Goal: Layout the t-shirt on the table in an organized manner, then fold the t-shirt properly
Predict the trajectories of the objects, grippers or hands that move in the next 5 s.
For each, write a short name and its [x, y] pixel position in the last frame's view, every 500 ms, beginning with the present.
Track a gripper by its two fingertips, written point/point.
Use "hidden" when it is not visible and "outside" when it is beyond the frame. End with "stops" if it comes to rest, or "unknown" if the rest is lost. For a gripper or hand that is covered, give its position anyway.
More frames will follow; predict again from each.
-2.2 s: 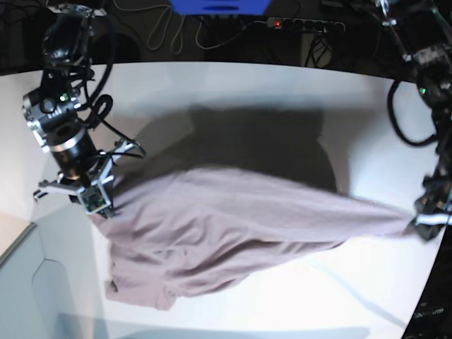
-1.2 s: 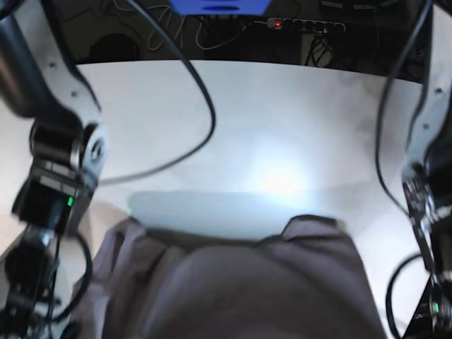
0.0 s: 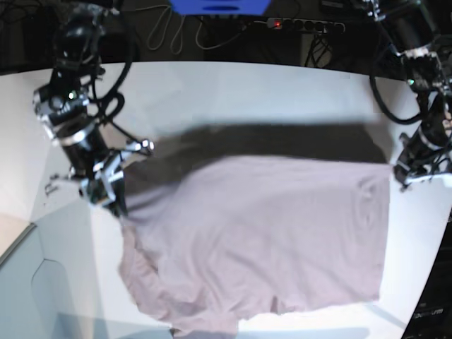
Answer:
mauve t-shirt: [256, 240] [245, 201] [243, 192] [243, 188] [243, 185] [244, 184] [233, 185] [229, 186] [224, 188] [218, 187] [215, 181]
robot's left gripper: [401, 183]/[401, 184] [412, 129]/[412, 129] [411, 121]/[411, 122] [414, 93]/[411, 104] [444, 95]/[443, 108] [427, 88]/[427, 100] [428, 95]/[428, 107] [387, 103]/[387, 106] [390, 110]/[390, 110] [402, 121]/[402, 121] [401, 122]/[401, 122]
robot's right gripper: [122, 216]/[121, 217] [121, 118]/[120, 119] [135, 96]/[134, 97] [128, 91]/[116, 97] [120, 175]/[108, 180] [135, 204]/[134, 204] [112, 208]/[111, 208] [111, 207]/[111, 207] [101, 204]/[100, 204] [100, 188]/[99, 188] [89, 168]/[88, 168]

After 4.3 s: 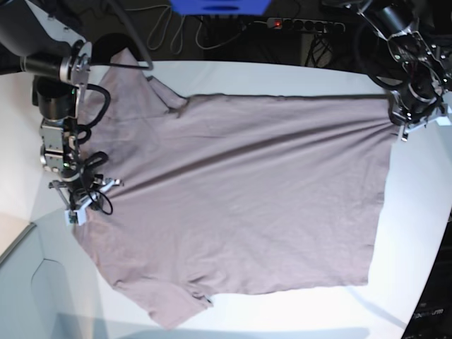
mauve t-shirt: [220, 190] [216, 183] [213, 180] stops
robot's left gripper: [398, 117]/[398, 117] [402, 123]/[402, 123] [398, 128]/[398, 128] [410, 127]/[410, 127] [421, 97]/[414, 120] [410, 104]/[399, 122] [409, 95]/[400, 110] [403, 97]/[392, 112] [400, 100]/[397, 104] stops
robot's right gripper: [99, 197]/[99, 197] [96, 174]/[95, 174] [88, 173]/[88, 173] [70, 195]/[69, 195] [101, 112]/[100, 113] [94, 78]/[79, 82] [81, 71]/[66, 74] [82, 71]/[66, 73] [85, 70]/[63, 73] [103, 59]/[80, 63] [118, 66]/[95, 70]

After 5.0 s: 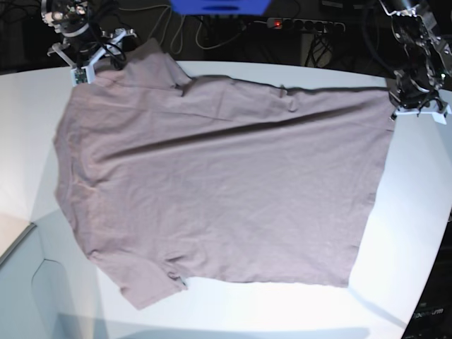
mauve t-shirt: [213, 179] [212, 177] [212, 175] [211, 173] [210, 187] [208, 201] [208, 207] [210, 211] [212, 212] [210, 212] [208, 210]
robot's left gripper: [397, 102]/[397, 103] [397, 102]/[396, 103] [397, 102]/[396, 103] [399, 106]/[398, 107] [402, 115]/[401, 116] [406, 151]/[406, 152] [394, 189]/[394, 190] [390, 207]/[390, 208] [390, 205]/[389, 206] [386, 199]/[385, 200] [386, 200]/[386, 201]
robot's right gripper: [118, 66]/[95, 70] [113, 68]/[91, 71] [98, 72]/[97, 72] [85, 97]/[84, 97] [78, 121]/[77, 121] [75, 153]/[74, 153] [78, 183]/[77, 183] [93, 200]/[92, 200] [94, 212]/[93, 212] [91, 197]/[90, 198] [76, 187]/[75, 187]

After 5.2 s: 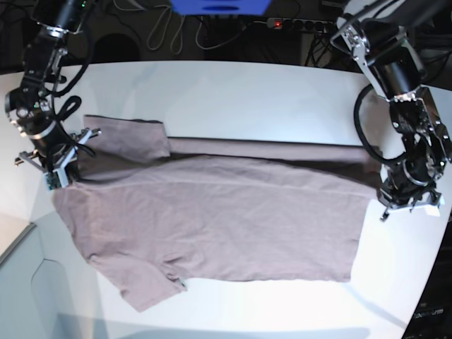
robot's left gripper: [386, 201]/[385, 202] [386, 201]/[385, 202] [383, 187]/[378, 196] [388, 168]/[374, 190] [378, 152]/[365, 174] [375, 153]/[370, 160] [373, 154]/[373, 155] stops
robot's right gripper: [77, 177]/[76, 178] [83, 178]/[82, 178] [90, 184]/[84, 185] [68, 180]/[51, 182] [73, 162]/[55, 164] [62, 159]/[45, 161] [51, 155]/[34, 155] [44, 155]/[28, 154] [45, 160]/[27, 159] [58, 170]/[38, 170] [63, 177]/[44, 179]

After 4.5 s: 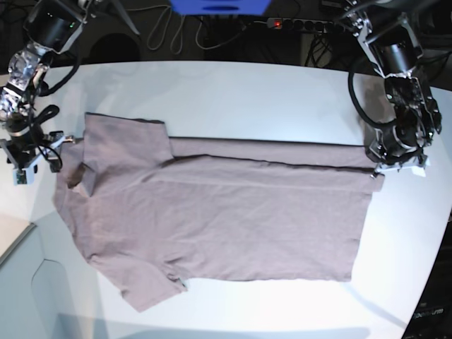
mauve t-shirt: [208, 208] [208, 208] [208, 208] [208, 208] [208, 208] [208, 208] [207, 207] [207, 204] [208, 200] [209, 194] [212, 181]
robot's left gripper: [373, 154]/[373, 155] [373, 155]/[373, 156] [373, 155]/[373, 156] [373, 154]/[373, 155] [373, 154]/[373, 155] [373, 154]/[373, 155] [373, 153]/[373, 154] [373, 153]/[373, 154] [377, 148]/[376, 149] [384, 134]/[384, 134] [388, 119]/[387, 120]
robot's right gripper: [58, 170]/[38, 170] [63, 177]/[44, 179] [85, 173]/[65, 174] [71, 164]/[52, 164] [66, 154]/[48, 154] [67, 152]/[49, 152] [63, 149]/[54, 149] [60, 147]/[58, 147] [60, 143]/[58, 143] [60, 136]/[58, 136] [60, 124]/[57, 124]

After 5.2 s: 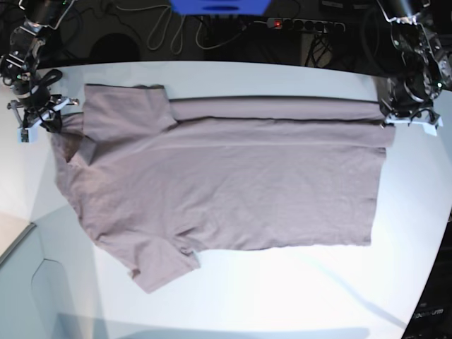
mauve t-shirt: [213, 177] [214, 172] [215, 169] [216, 168] [217, 167] [217, 166] [218, 163] [218, 161] stops
robot's left gripper: [390, 111]/[389, 111] [391, 104]/[390, 105] [395, 100]/[394, 100] [395, 100]/[395, 101] [395, 100]/[395, 100] [395, 98]/[395, 99] [394, 96]/[393, 96] [395, 90]/[394, 91] stops
robot's right gripper: [59, 123]/[57, 123] [59, 116]/[56, 116] [59, 115]/[56, 115] [59, 115]/[57, 115] [60, 114]/[57, 114] [60, 114]/[57, 114] [63, 107]/[61, 107] [63, 106]/[61, 106] [63, 106]/[61, 106] [63, 105]/[61, 105] [64, 101]/[62, 101]

